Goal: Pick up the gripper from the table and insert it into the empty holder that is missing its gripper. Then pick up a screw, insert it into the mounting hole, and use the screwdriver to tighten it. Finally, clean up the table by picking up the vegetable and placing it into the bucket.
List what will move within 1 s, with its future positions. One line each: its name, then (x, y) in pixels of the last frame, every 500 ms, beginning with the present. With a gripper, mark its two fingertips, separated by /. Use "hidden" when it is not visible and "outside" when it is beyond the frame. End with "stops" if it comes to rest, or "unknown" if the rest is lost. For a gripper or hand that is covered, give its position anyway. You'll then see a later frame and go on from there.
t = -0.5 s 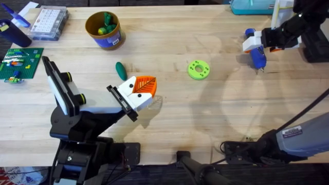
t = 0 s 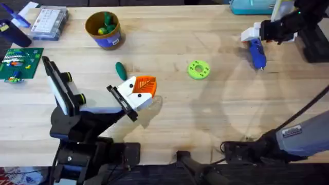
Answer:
right gripper: (245, 43)/(268, 42) (242, 44)/(263, 43) (240, 47)/(260, 46)

